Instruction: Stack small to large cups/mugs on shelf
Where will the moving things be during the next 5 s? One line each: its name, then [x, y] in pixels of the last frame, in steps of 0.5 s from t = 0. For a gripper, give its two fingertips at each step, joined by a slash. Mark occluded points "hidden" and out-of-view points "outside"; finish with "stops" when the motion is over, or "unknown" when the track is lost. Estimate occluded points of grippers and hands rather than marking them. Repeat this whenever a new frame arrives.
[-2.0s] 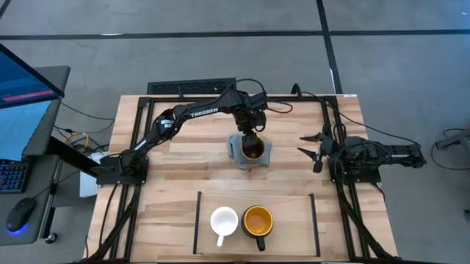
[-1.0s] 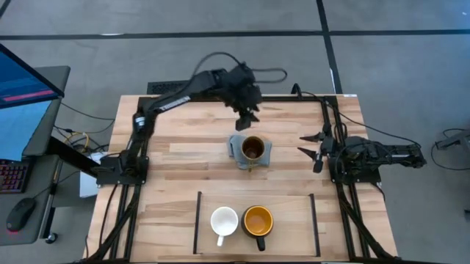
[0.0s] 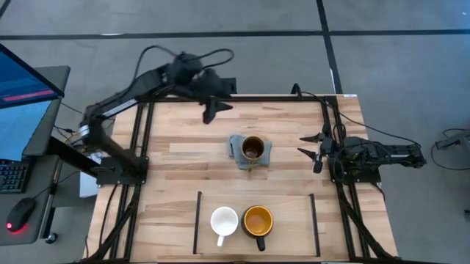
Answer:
robot's left gripper: [232, 96]/[233, 106] [205, 112]/[207, 122] [195, 125]/[197, 133] [192, 128]/[194, 135] stops
robot's right gripper: [297, 149]/[300, 138] [297, 147]/[299, 137] [290, 141]/[293, 130] [278, 130]/[281, 120] [268, 135]/[270, 125] [257, 134]/[259, 124] [257, 143]/[256, 133] [254, 145]/[254, 135] [252, 148]/[252, 138] [252, 147]/[251, 140] [250, 143]/[249, 137]

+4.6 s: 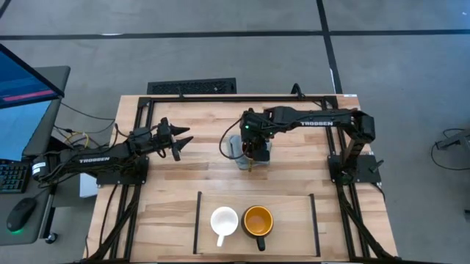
robot's right gripper: [252, 147]/[251, 140] [251, 141]/[250, 135] [251, 139]/[251, 132] [250, 138]/[250, 132] [251, 142]/[252, 131] [250, 143]/[252, 129] [250, 146]/[252, 133] [251, 148]/[252, 134] [250, 147]/[251, 134] [250, 145]/[251, 134] [251, 145]/[252, 137]

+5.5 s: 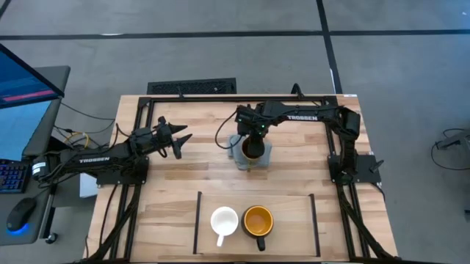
olive-brown mug: [253, 151] [258, 151] [266, 146] [280, 145] [296, 168] [307, 196] [310, 213] [304, 213] [300, 218] stops
robot's left gripper: [188, 126]/[192, 133] [188, 126]/[192, 133] [188, 126]/[192, 133] [188, 127]/[192, 134] [188, 128]/[192, 135] [188, 131]/[192, 138] [188, 132]/[192, 138] [186, 136]/[190, 142] [188, 129]/[192, 135] stops
robot's right gripper: [251, 142]/[251, 139] [255, 143]/[255, 141] [263, 135]/[263, 133] [281, 130]/[281, 128] [296, 152]/[296, 150] [307, 181]/[307, 179] [309, 197]/[309, 194] [303, 196]/[302, 194] [298, 201]/[298, 198] stops

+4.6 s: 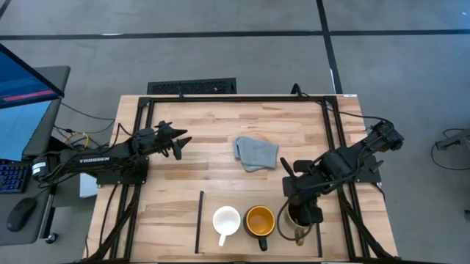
robot's left gripper: [188, 130]/[192, 136] [188, 130]/[192, 137] [188, 133]/[192, 139] [188, 133]/[192, 140] [188, 133]/[192, 140] [189, 134]/[193, 141] [194, 137]/[194, 145] [193, 139]/[192, 147] [191, 137]/[190, 147] [190, 133]/[191, 143] [188, 131]/[189, 141]
robot's right gripper: [298, 202]/[298, 199] [297, 203]/[296, 200] [296, 204]/[295, 200] [296, 208]/[295, 196] [299, 207]/[299, 194] [298, 201]/[296, 190] [312, 141]/[311, 134] [323, 129]/[323, 123] [320, 141]/[319, 136] [313, 146]/[313, 141] [309, 132]/[310, 128]

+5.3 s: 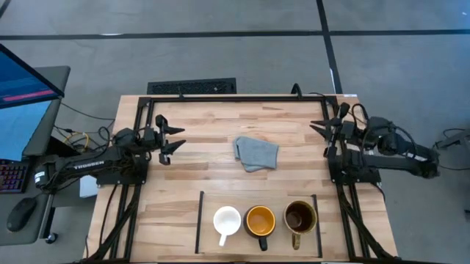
robot's right gripper: [310, 126]/[311, 122] [303, 121]/[305, 117] [299, 122]/[301, 118] [299, 122]/[301, 119] [299, 126]/[300, 123] [301, 129]/[303, 125] [301, 130]/[302, 127] [298, 128]/[299, 125] stops

